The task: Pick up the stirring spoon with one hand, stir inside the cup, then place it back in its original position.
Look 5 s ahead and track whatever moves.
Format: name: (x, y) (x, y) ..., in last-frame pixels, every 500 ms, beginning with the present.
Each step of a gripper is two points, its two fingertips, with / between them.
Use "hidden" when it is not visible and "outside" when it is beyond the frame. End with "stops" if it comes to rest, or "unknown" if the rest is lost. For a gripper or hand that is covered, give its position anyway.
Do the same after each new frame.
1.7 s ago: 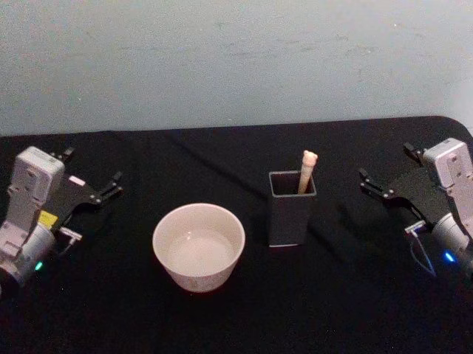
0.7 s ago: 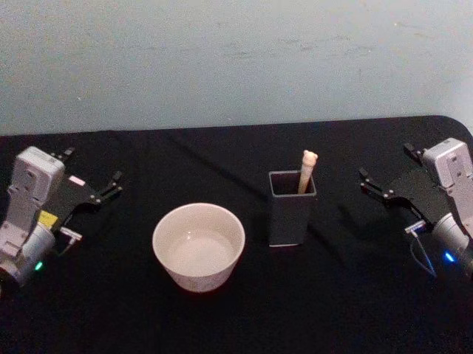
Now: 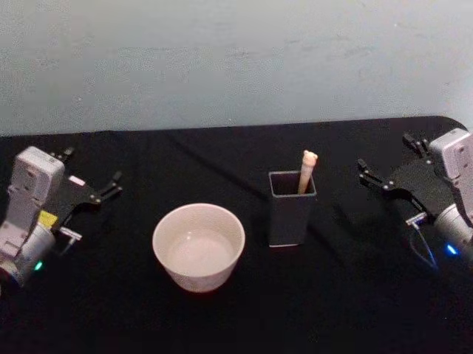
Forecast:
robot's right gripper: (364, 162)/(407, 138) (354, 172)/(394, 146) (332, 181)/(369, 154) (308, 180)/(342, 154) (298, 171)/(332, 148) (295, 173)/(328, 151) (295, 172)/(328, 150) (295, 172)/(328, 150) (299, 168)/(323, 152) (308, 163)/(317, 158) (309, 163)/(316, 158)

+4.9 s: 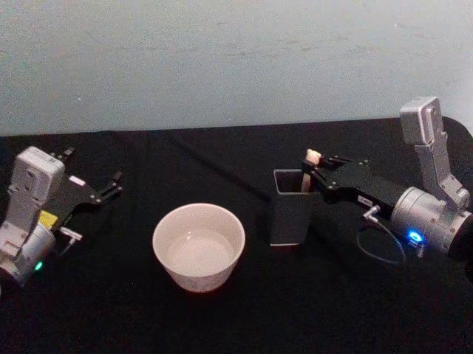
metal spoon with cream handle: (301, 194) (302, 189) (302, 185) (303, 172) (305, 148) (287, 131) (251, 167) (229, 197) (215, 221) (197, 238) (181, 226)
robot's right gripper: (309, 163)/(316, 158) (308, 164)/(316, 159) (307, 162)/(314, 157) (315, 137)/(322, 132) (318, 115)/(325, 110) (301, 95)/(308, 90) (258, 130)/(265, 123) (229, 166)/(235, 158) (216, 193)/(222, 184) (192, 214)/(197, 205) (172, 199)/(178, 190)

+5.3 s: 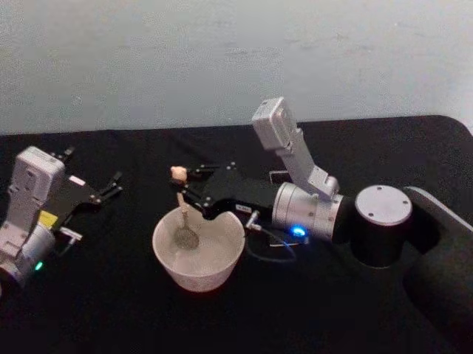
metal spoon with cream handle: (184, 209) (212, 198) (213, 221) (204, 238) (186, 231) (189, 208) (208, 198) (219, 216) (204, 238) (188, 233) (194, 214)
robot's right gripper: (177, 181)/(183, 172) (207, 167)/(214, 159) (222, 193)/(227, 184) (206, 215)/(211, 206) (179, 205)/(184, 196) (181, 178)/(187, 170) (202, 161)/(208, 154) (222, 186)/(227, 178) (204, 217)/(209, 208) (178, 208)/(183, 199) (188, 178)/(194, 171)

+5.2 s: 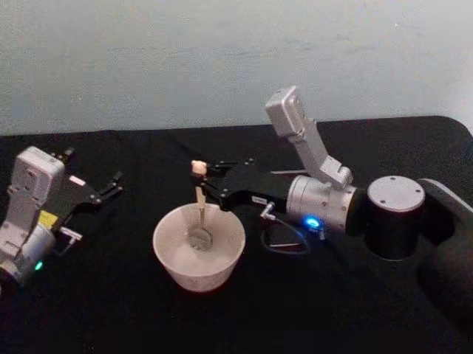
metal spoon with cream handle: (200, 206) (220, 209) (211, 235) (190, 234) (192, 214) (204, 214) (210, 226) (203, 215) (205, 206) (210, 198) (221, 178)
robot's right gripper: (196, 175)/(202, 168) (216, 179)/(221, 171) (210, 206)/(215, 198) (183, 209)/(189, 200) (182, 183)/(188, 176) (205, 171)/(212, 164) (206, 202)/(211, 193) (200, 182)/(206, 175) (204, 176)/(211, 169) (209, 166)/(215, 160) (221, 145)/(229, 139)

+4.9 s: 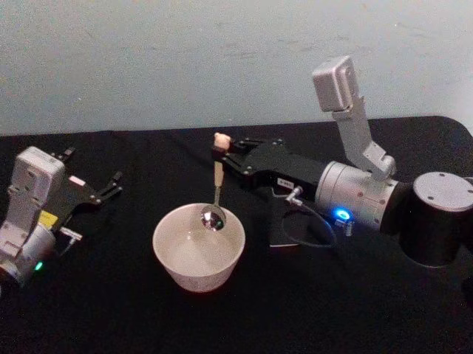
metal spoon with cream handle: (217, 183) (237, 158) (259, 135) (287, 128) (305, 133) (309, 147) (303, 167) (298, 185) (296, 194) stops
robot's right gripper: (219, 149)/(226, 143) (242, 122)/(250, 117) (270, 98)/(278, 94) (300, 89)/(309, 86) (322, 94)/(331, 90) (321, 111)/(329, 107) (311, 133)/(319, 130) (305, 151)/(313, 148) (304, 164)/(311, 160) (306, 166)/(314, 163) (307, 168)/(315, 164)

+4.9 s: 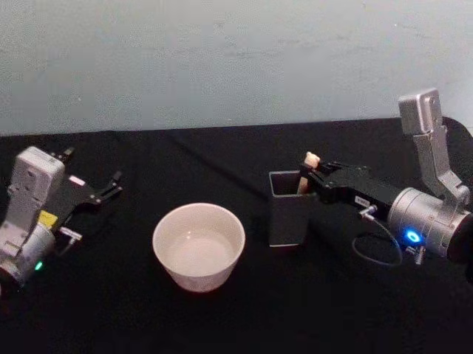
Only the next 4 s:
robot's right gripper: (307, 168)/(315, 164) (307, 167)/(315, 164) (298, 170)/(321, 159) (293, 172)/(329, 156) (319, 114)/(362, 102) (350, 130)/(396, 120) (339, 178)/(382, 167) stops

